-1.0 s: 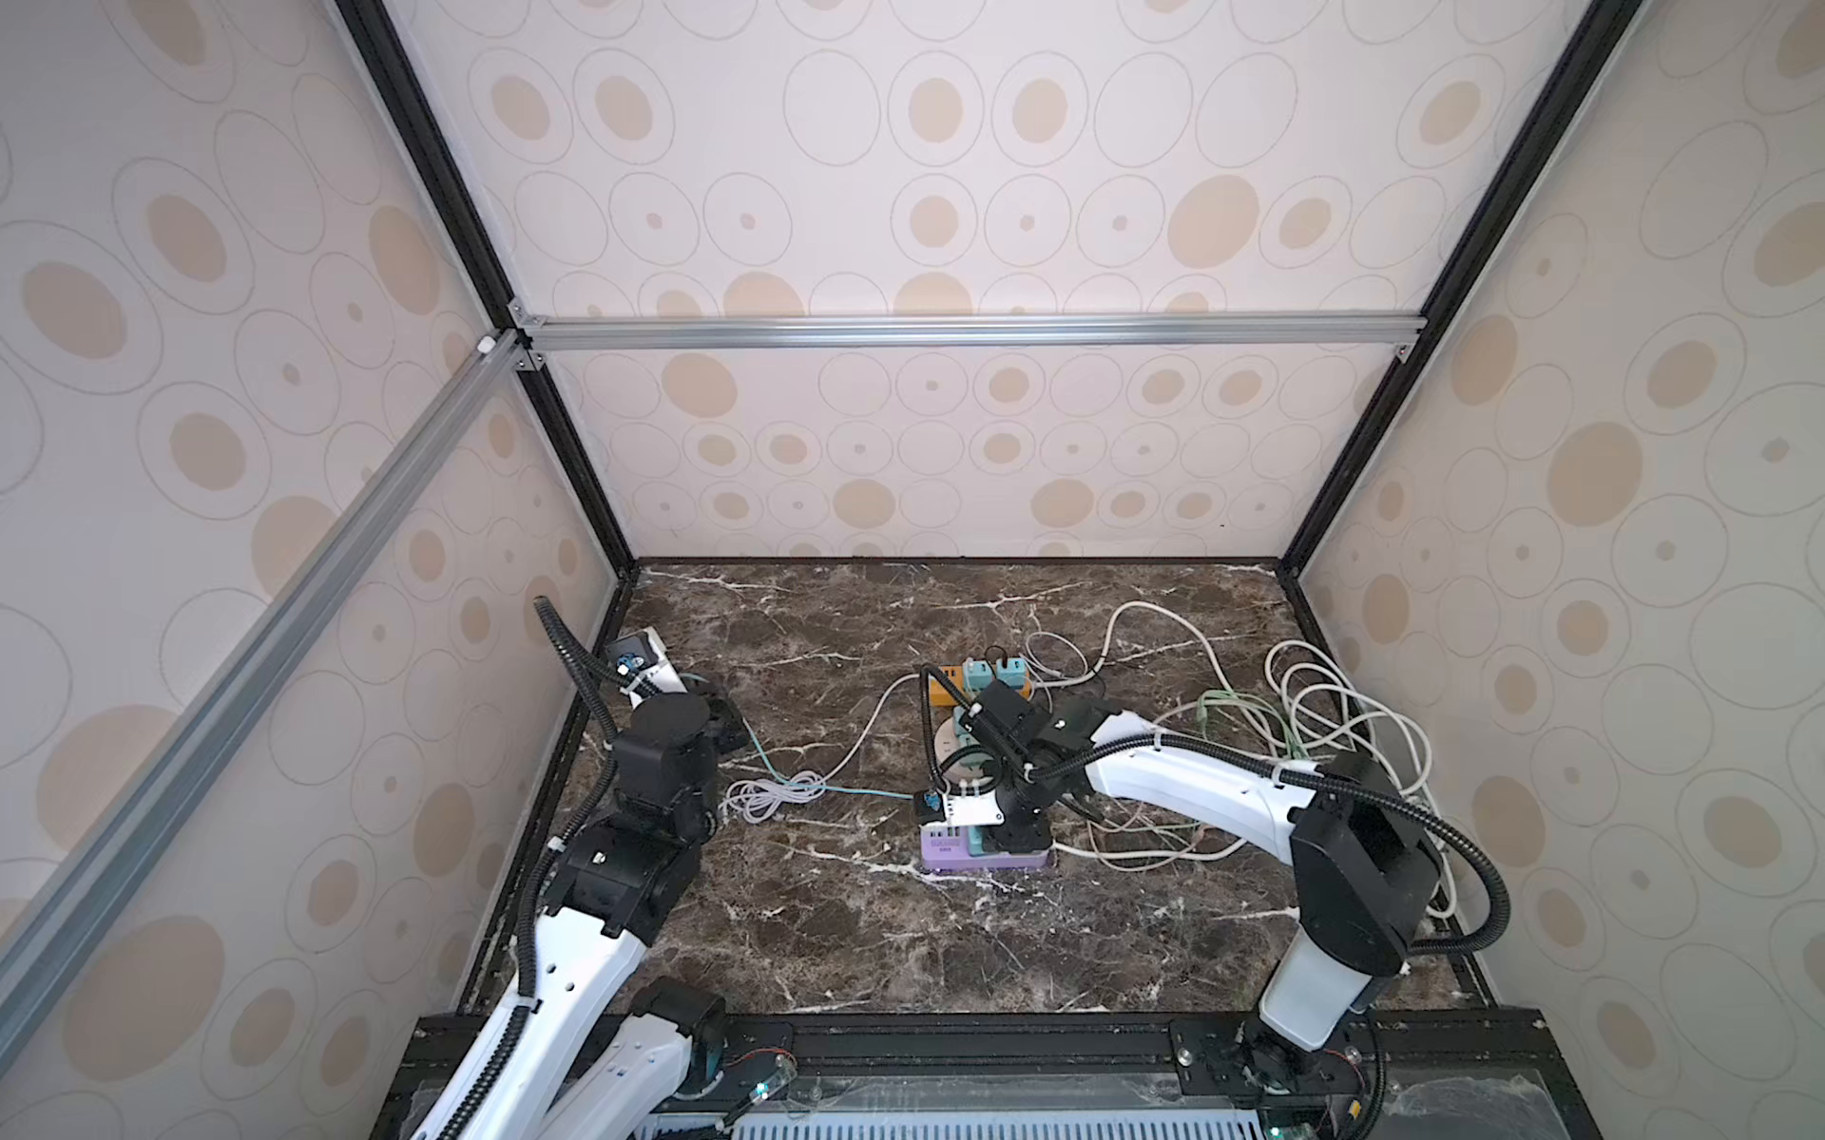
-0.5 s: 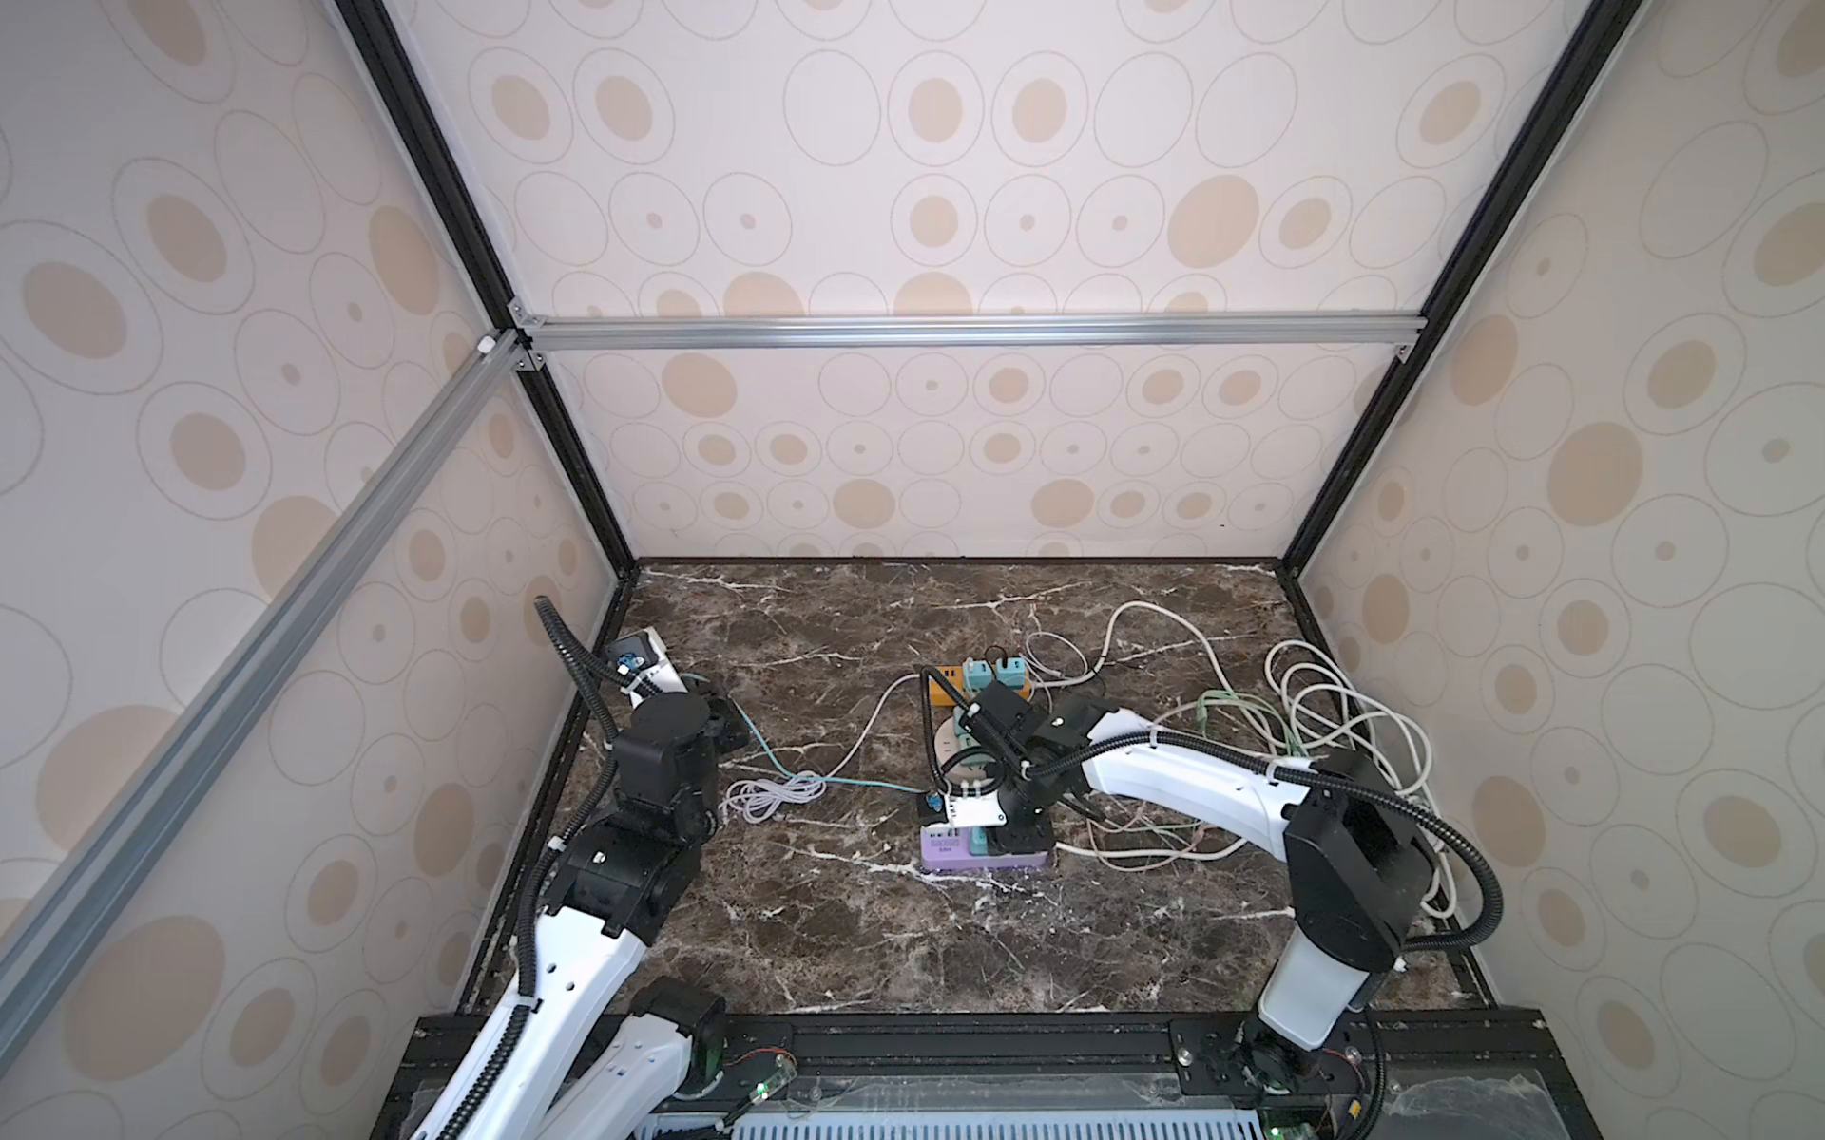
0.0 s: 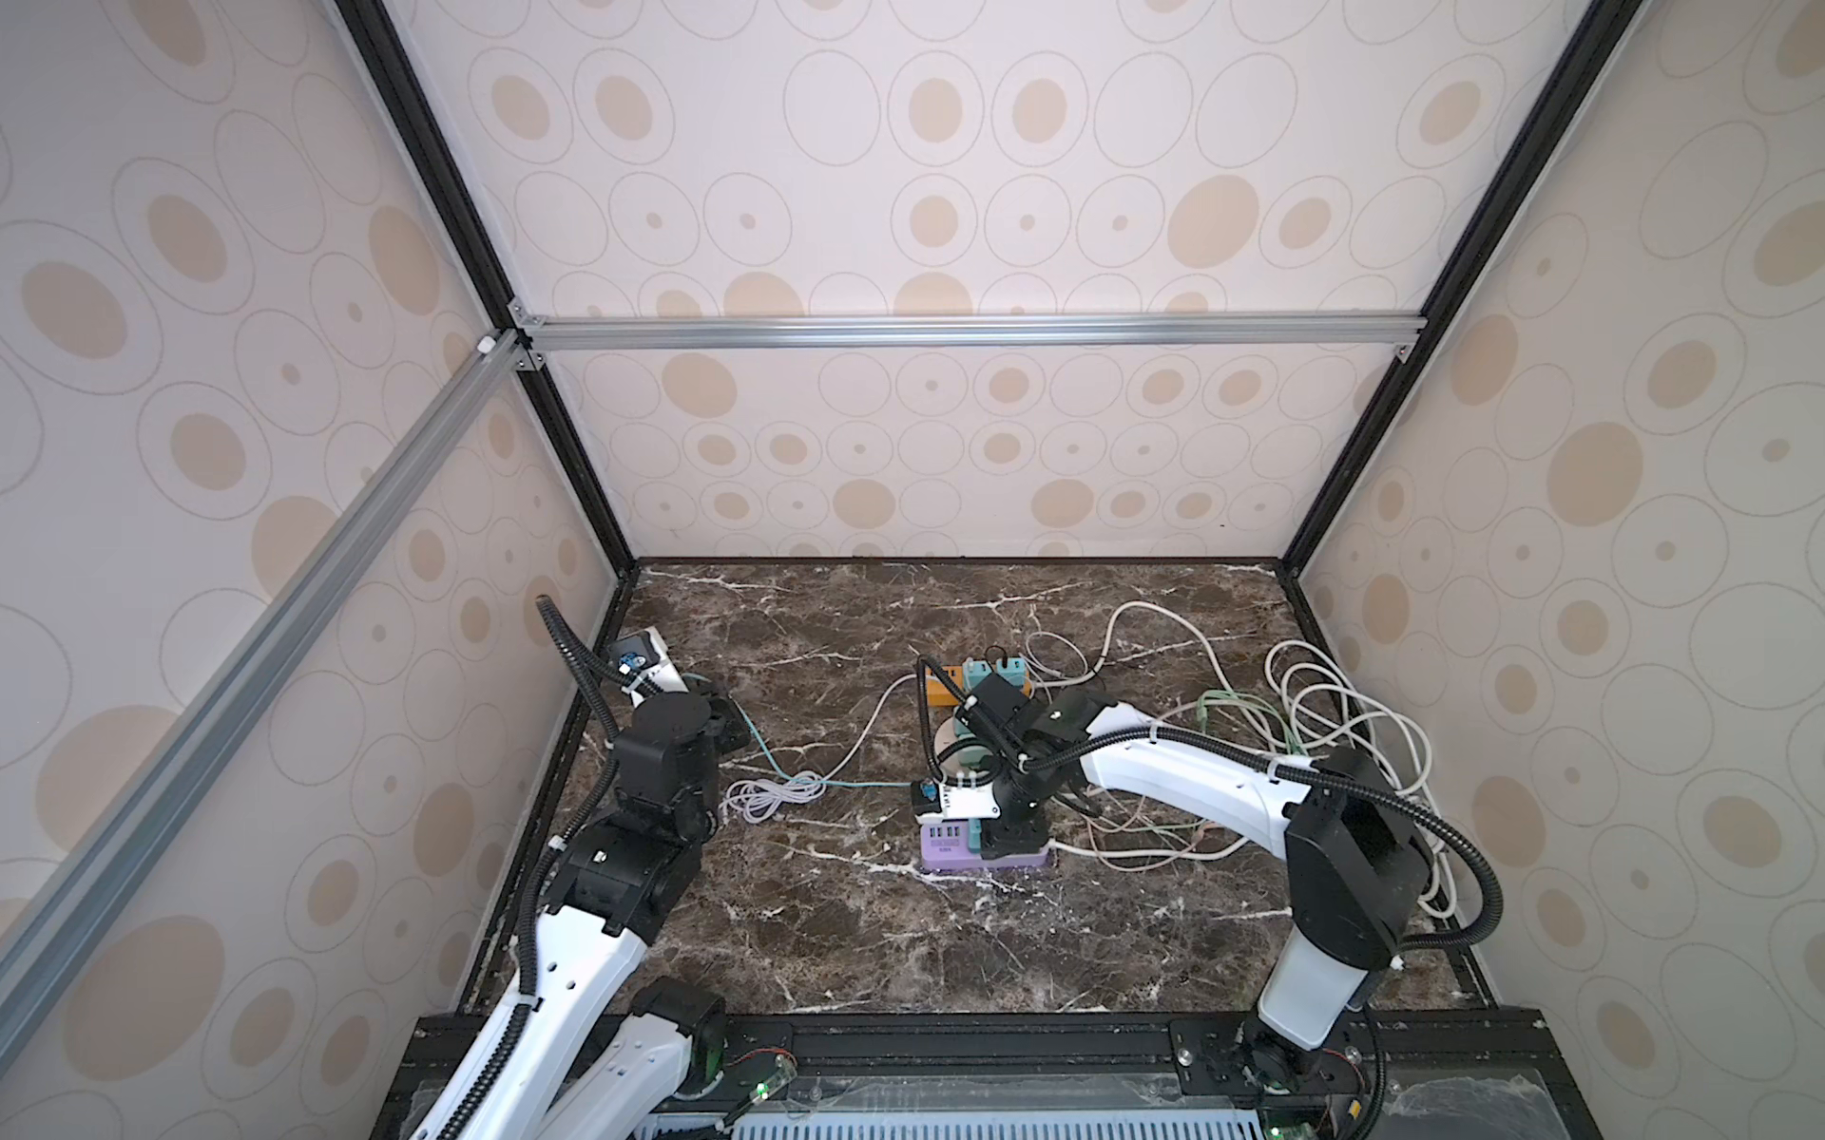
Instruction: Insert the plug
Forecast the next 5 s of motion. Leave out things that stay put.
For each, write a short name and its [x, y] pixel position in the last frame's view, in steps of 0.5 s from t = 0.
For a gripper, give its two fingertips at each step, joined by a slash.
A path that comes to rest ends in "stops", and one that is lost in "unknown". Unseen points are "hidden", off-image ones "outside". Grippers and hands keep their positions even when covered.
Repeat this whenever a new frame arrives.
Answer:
teal charging cable: [807, 781] [807, 781] [807, 781] [807, 781] [807, 781] [807, 781] [805, 792] [801, 816] stops
robot's left gripper: [691, 676]/[693, 675] [690, 676]/[692, 675] [689, 677]/[690, 676] [690, 678]/[692, 678] [692, 679]/[694, 678] [688, 688]/[690, 688] [609, 732]/[611, 732] [625, 753]/[698, 735] [704, 729]/[788, 732] [684, 701]/[769, 695] [620, 754]/[697, 719]
robot's right gripper: [981, 853]/[977, 813] [979, 843]/[977, 818] [980, 843]/[979, 825] [981, 845]/[979, 827] [981, 844]/[978, 826] [983, 863]/[974, 789] [995, 770]/[1022, 693] [1055, 686]/[1124, 638] [1111, 664]/[1194, 644] [1162, 669]/[1249, 670] [1228, 709]/[1310, 734]

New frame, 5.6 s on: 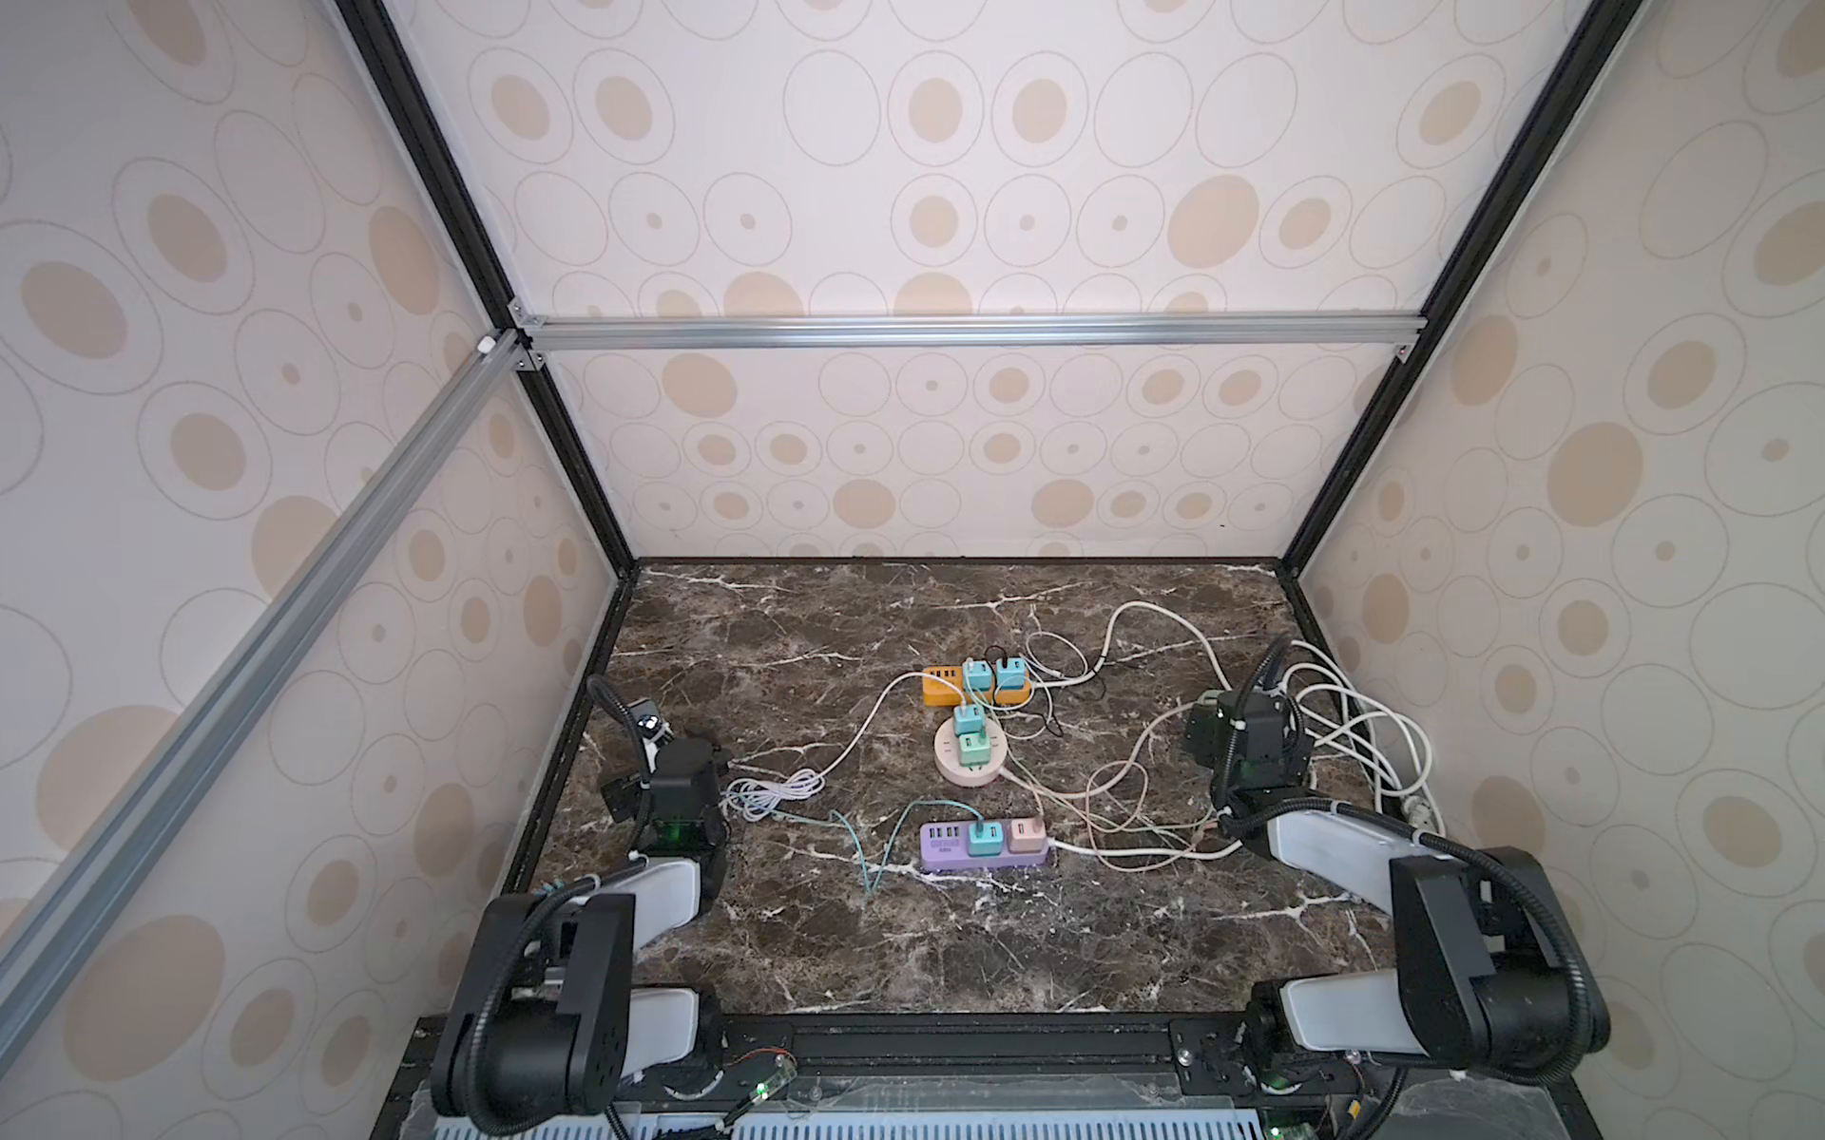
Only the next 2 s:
robot's left gripper: [613, 762]/[684, 729] [676, 716]/[747, 706] stops
robot's right gripper: [1221, 709]/[1296, 731] [1202, 702]/[1277, 717] [1187, 714]/[1260, 724] [1184, 707]/[1256, 715] [1159, 712]/[1229, 710]

